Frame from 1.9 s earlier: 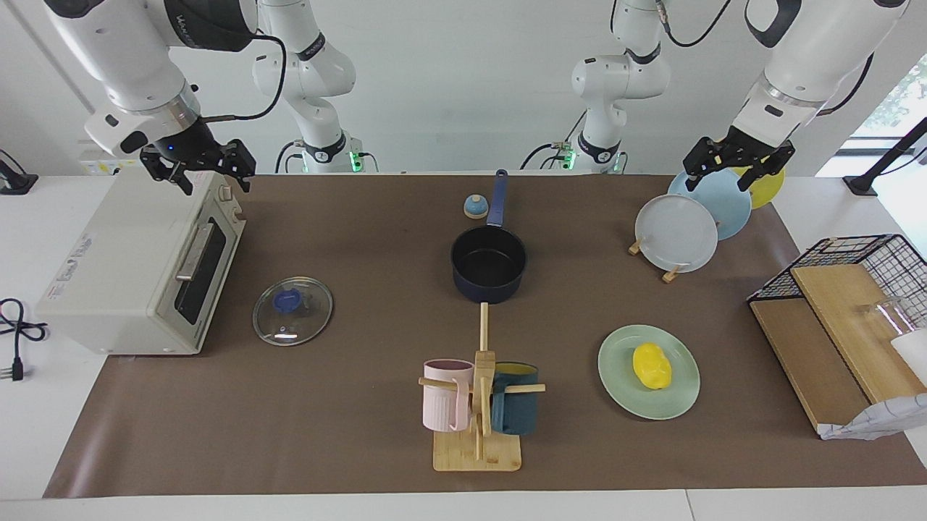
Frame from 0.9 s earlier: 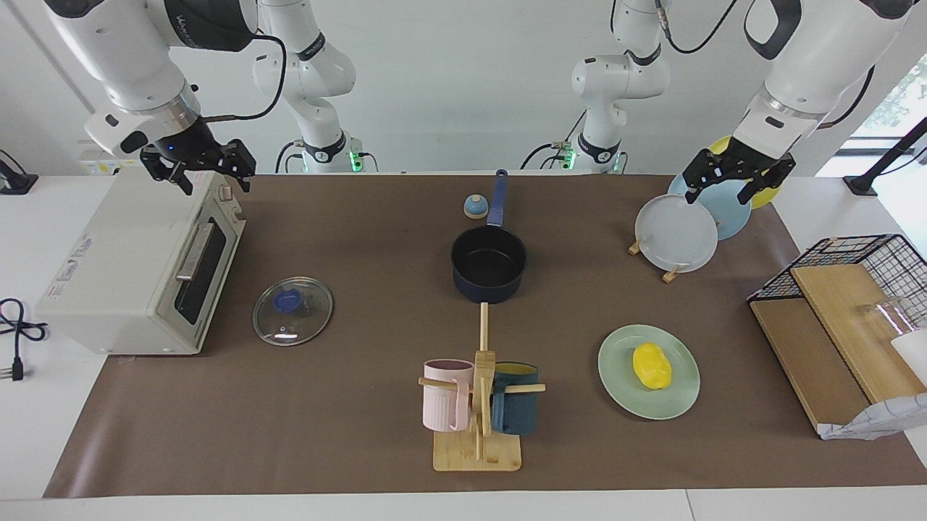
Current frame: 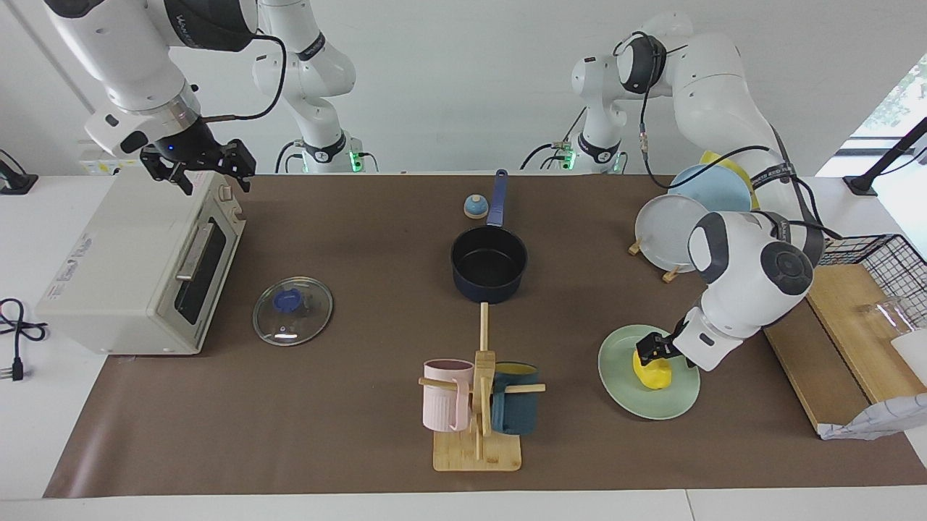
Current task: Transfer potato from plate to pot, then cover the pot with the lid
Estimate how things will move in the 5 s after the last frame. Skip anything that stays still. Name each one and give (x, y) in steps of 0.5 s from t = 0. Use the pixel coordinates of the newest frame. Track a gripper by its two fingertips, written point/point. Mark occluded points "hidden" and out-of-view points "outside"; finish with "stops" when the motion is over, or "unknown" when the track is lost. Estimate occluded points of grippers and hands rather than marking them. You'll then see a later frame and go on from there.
yellow potato: (652, 366) (652, 366) (655, 368) (620, 297) (554, 256) (499, 252) (495, 260) stops
glass lid with blue knob: (293, 311) (293, 311) (293, 311) (293, 311) (293, 311) (293, 311) (292, 311) (291, 311) (290, 307) (287, 287) (308, 266)
robot's left gripper: (646, 362)/(689, 363) (641, 371)/(683, 371) (643, 374)/(671, 373) (645, 327)/(675, 325) (513, 250)/(542, 247) (487, 257)/(513, 255) (480, 267)/(505, 265) (478, 269)/(502, 268) (474, 268)/(498, 268) (473, 268)/(501, 267) (477, 263)/(516, 261)
robot's right gripper: (192, 191)/(245, 189) (192, 191)/(245, 189) (214, 217)/(266, 212) (256, 265)/(302, 258) (260, 297)/(304, 291) (262, 301)/(303, 296) (269, 302)/(304, 296) (273, 303)/(303, 298) (274, 302)/(303, 298) (263, 274)/(294, 269) (282, 253)/(314, 247)

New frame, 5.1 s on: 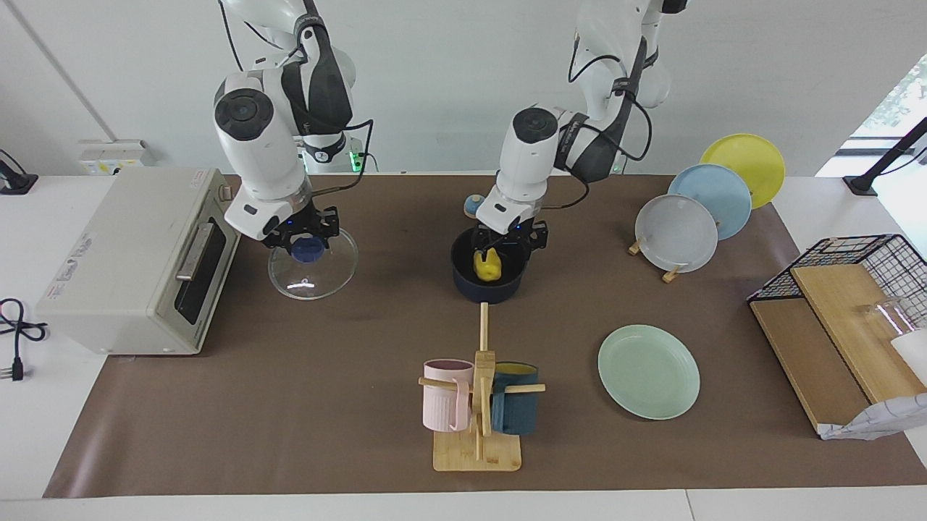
glass lid with blue knob: (311, 262) (391, 251) (472, 248) (486, 250) stops
robot's left gripper: (485, 260)/(524, 258) (598, 229)/(645, 228) (665, 207)/(714, 208) (671, 196)/(721, 196) (680, 196)/(729, 196) stops
robot's right gripper: (293, 252)/(325, 246) (367, 239)/(398, 236) (455, 235)/(484, 233) (473, 236)/(501, 236) (480, 236)/(507, 236) (477, 238)/(504, 238) (475, 241)/(502, 240) stops

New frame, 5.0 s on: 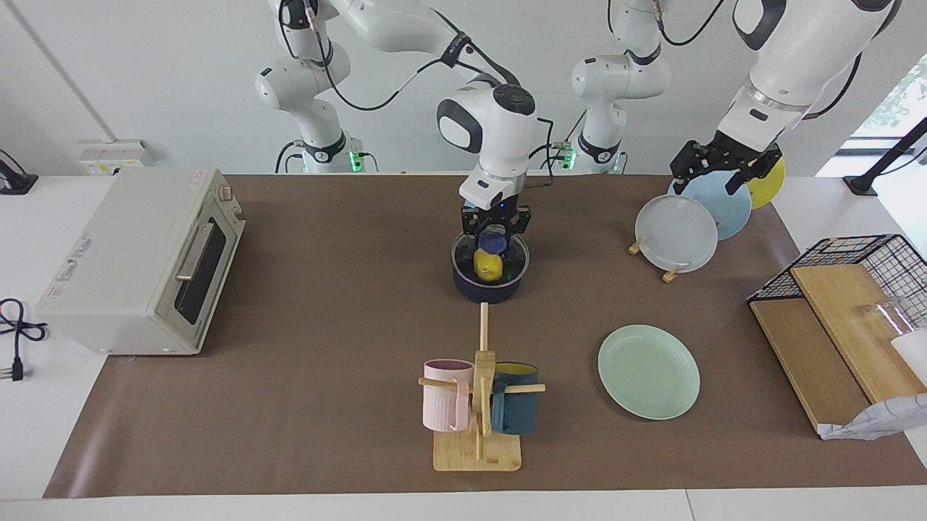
robot's right gripper: (478, 246)/(505, 245) (477, 246)/(505, 245) (475, 248)/(507, 248) (464, 250)/(506, 249) (394, 240)/(442, 237) (265, 208)/(319, 206) (215, 195)/(270, 194) (213, 194)/(267, 192) stops

